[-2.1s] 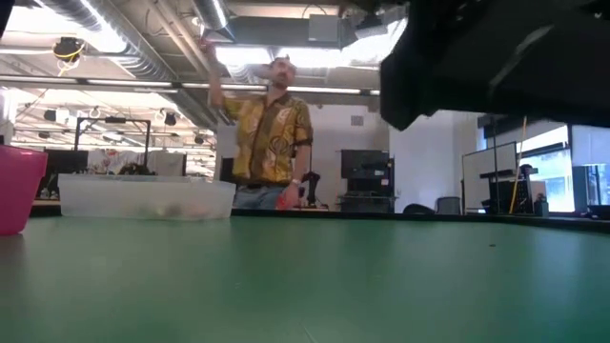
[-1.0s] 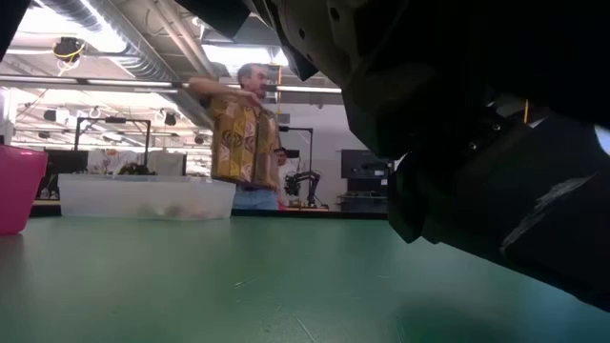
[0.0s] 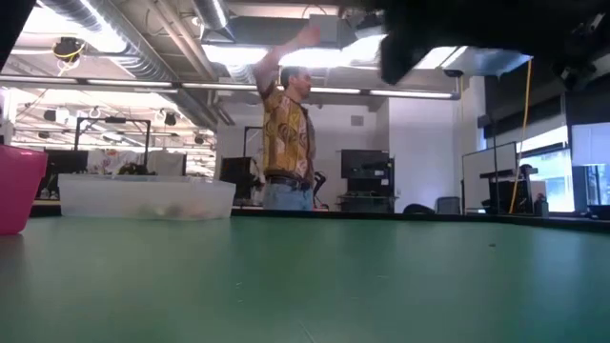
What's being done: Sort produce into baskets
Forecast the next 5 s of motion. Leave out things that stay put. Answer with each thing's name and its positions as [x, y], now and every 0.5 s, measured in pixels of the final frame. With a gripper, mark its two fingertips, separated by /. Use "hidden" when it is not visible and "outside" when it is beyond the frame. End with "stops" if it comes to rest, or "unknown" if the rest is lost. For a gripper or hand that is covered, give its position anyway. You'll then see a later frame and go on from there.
robot's left gripper: [604, 29]/outside outside outside outside outside outside outside outside outside [315, 55]/[318, 49] [195, 118]/[200, 118]
robot's right gripper: [543, 18]/[527, 52] [546, 20]/[529, 55] [546, 20]/[529, 55] [545, 21]/[529, 55] [545, 21]/[529, 55] [545, 21]/[529, 55] [545, 21]/[529, 55] [545, 21]/[529, 56] [545, 24]/[529, 58] [545, 29]/[530, 62] [539, 33]/[526, 64]

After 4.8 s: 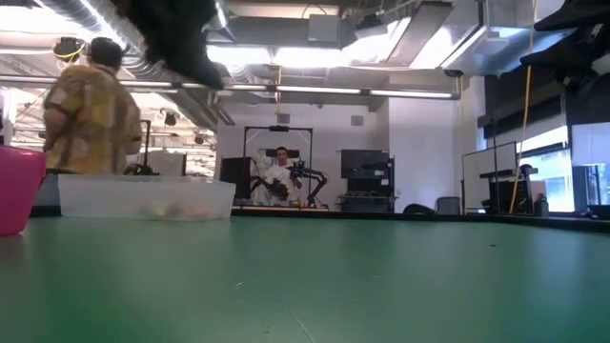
robot's left gripper: [224, 88]/[228, 87] [165, 153]/[177, 156] [231, 108]/[234, 88] [260, 46]/outside [255, 16]/outside stops
robot's right gripper: [543, 30]/[528, 62] [539, 34]/[526, 65] [540, 36]/[527, 67] [557, 0]/[533, 41] [562, 4]/[518, 57] outside outside outside outside outside outside

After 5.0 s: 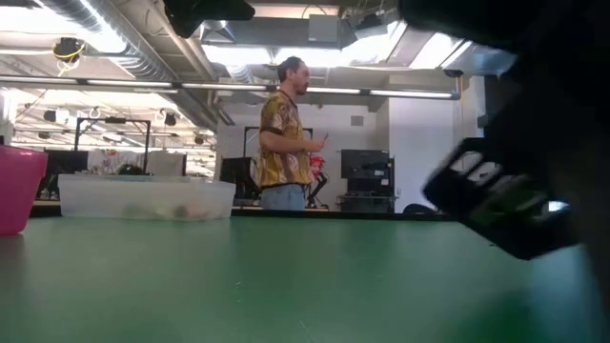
green leaf: hidden [257, 278] [242, 254] [233, 240] [233, 240] [233, 240] [233, 240] [231, 235] [226, 223] [220, 125] [197, 94]
robot's left gripper: [255, 16]/outside [255, 16]/outside [241, 42]/[233, 6] [238, 59]/[241, 34] [220, 110]/[219, 95] [249, 181]/[247, 183] [244, 228]/[239, 234] [244, 250]/[241, 258] [242, 247]/[241, 249] [246, 117]/[247, 115] [205, 81]/[207, 80]
robot's right gripper: outside [291, 288]/[291, 288] [243, 215]/[243, 215] [338, 168]/[338, 169] [456, 27]/[456, 27] outside outside stops

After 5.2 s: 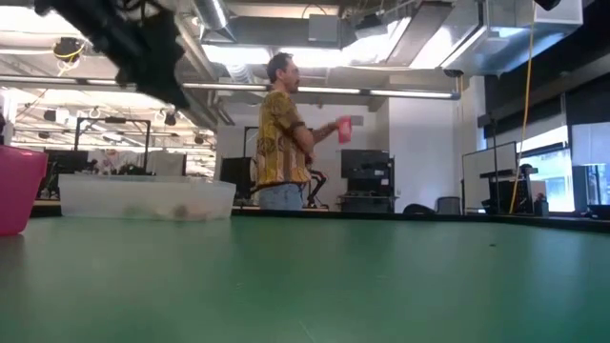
green leaf: [182, 106] [169, 136] [159, 197] [157, 210] stops
robot's left gripper: [189, 105]/[191, 105] [167, 140]/[173, 139] [161, 146]/[175, 143] [169, 136]/[183, 127] outside outside [138, 2]/outside outside outside [88, 33]/outside [77, 87]/[16, 49]
robot's right gripper: outside outside outside outside outside outside outside outside [535, 55]/[534, 55] [578, 38]/[577, 38] [571, 50]/[570, 51]

